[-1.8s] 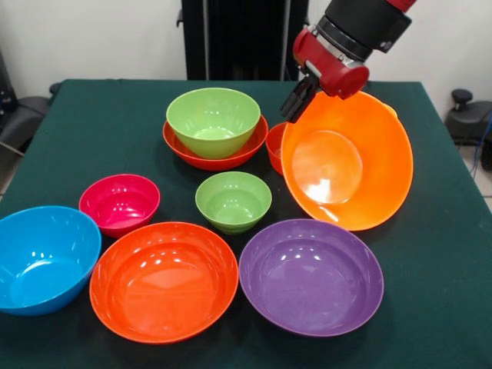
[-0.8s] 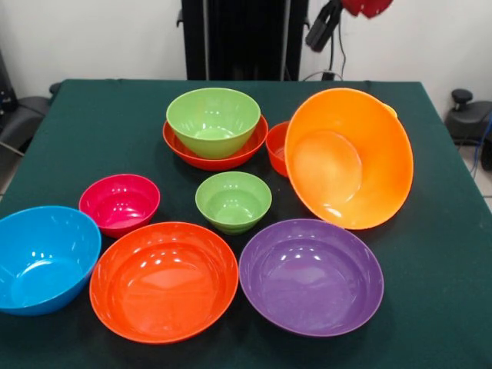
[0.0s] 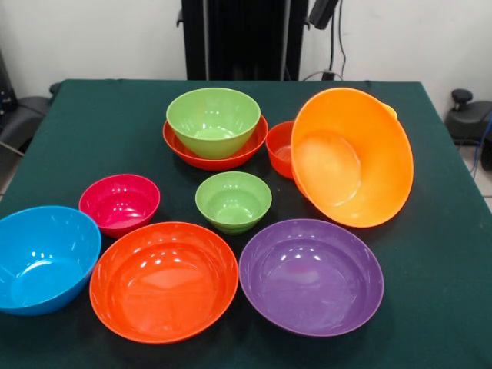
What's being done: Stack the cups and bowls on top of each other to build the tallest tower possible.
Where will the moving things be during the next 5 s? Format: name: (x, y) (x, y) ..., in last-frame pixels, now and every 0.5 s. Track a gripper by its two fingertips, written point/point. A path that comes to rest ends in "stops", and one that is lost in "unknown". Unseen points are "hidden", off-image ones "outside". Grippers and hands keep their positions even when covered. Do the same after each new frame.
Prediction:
gripper: (315, 26)/(315, 26) (311, 43)/(311, 43) (309, 55)/(309, 55) (291, 47)/(291, 47) (260, 60)/(260, 60) (255, 64)/(255, 64) (246, 59)/(246, 59) (242, 50)/(242, 50) (240, 41)/(240, 41) (234, 56)/(234, 56) (251, 77)/(251, 77)

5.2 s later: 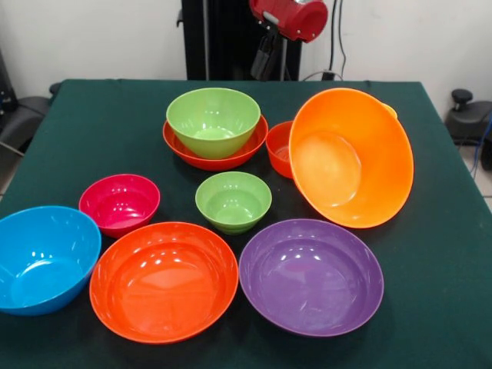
gripper: (258, 79)/(258, 79) (259, 80)/(259, 80) (259, 81)/(259, 81) (267, 89)/(250, 76) (275, 92)/(258, 79) (291, 88)/(273, 75) (293, 89)/(275, 76) (310, 89)/(292, 77) (349, 93)/(329, 80) (364, 105)/(344, 92) (342, 111)/(324, 97)

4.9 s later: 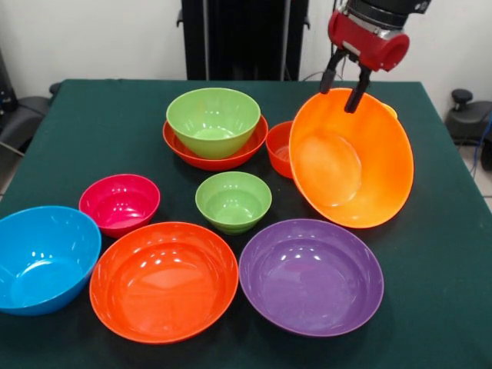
large orange bowl: (351, 158) (352, 162) (351, 164) (354, 166) (355, 167) (354, 167) (347, 164) (343, 162) (338, 160) (336, 160) (325, 159)
gripper: (346, 110)/(327, 96) (332, 117)/(314, 102) (327, 120)/(310, 106) (326, 124)/(308, 110) (319, 132)/(302, 118) (303, 124)/(288, 110) (299, 120)/(284, 106) (295, 119)/(280, 106) (288, 118)/(273, 104) (287, 118)/(272, 104) (285, 124)/(271, 109)

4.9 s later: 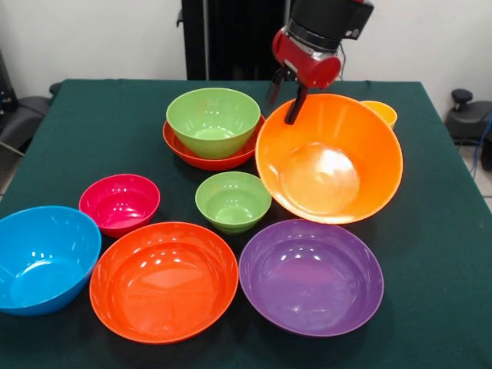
large orange bowl: (329, 158) (294, 161) (283, 163) (289, 168) (294, 172) stops
small red-orange bowl: hidden (305, 142) (308, 142) (316, 139) (322, 138) stops
small green bowl: (234, 202) (208, 202) (198, 201) stops
gripper: (285, 124)/(270, 109) (284, 136)/(270, 121) (285, 140)/(270, 125) (288, 139)/(273, 125) (291, 137)/(276, 123) (295, 134)/(279, 121) (293, 134)/(278, 120) (293, 134)/(277, 120) stops

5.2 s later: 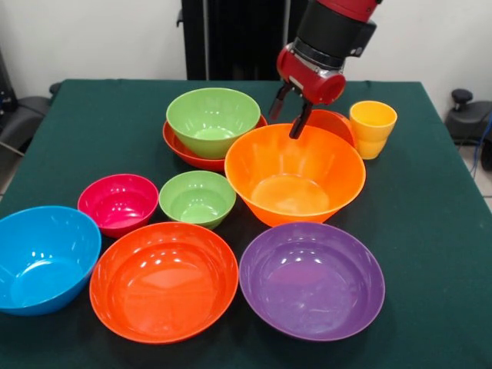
large orange bowl: (295, 174) (295, 174) (302, 169) (303, 168) (309, 174) (313, 177) stops
small red-orange bowl: (322, 138) (322, 138) (321, 131) (318, 125) (313, 124) stops
gripper: (290, 137)/(275, 122) (288, 141)/(272, 127) (276, 153)/(261, 139) (274, 156)/(259, 141) (279, 151)/(263, 136) (301, 119)/(285, 105) (309, 113)/(293, 98) (303, 123)/(287, 108) (297, 145)/(282, 130) (292, 154)/(276, 138) (290, 154)/(275, 138)

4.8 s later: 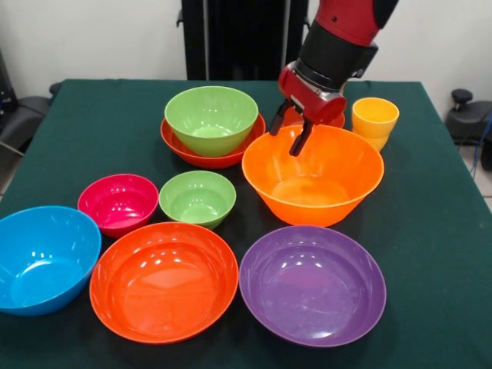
gripper: (290, 154)/(275, 138) (293, 152)/(278, 136) (305, 138)/(288, 124) (312, 133)/(294, 119) (313, 127)/(295, 113) (304, 123)/(288, 109) (279, 132)/(264, 117) (273, 135)/(259, 120) (274, 134)/(260, 119) (286, 140)/(271, 126) (301, 147)/(285, 133)

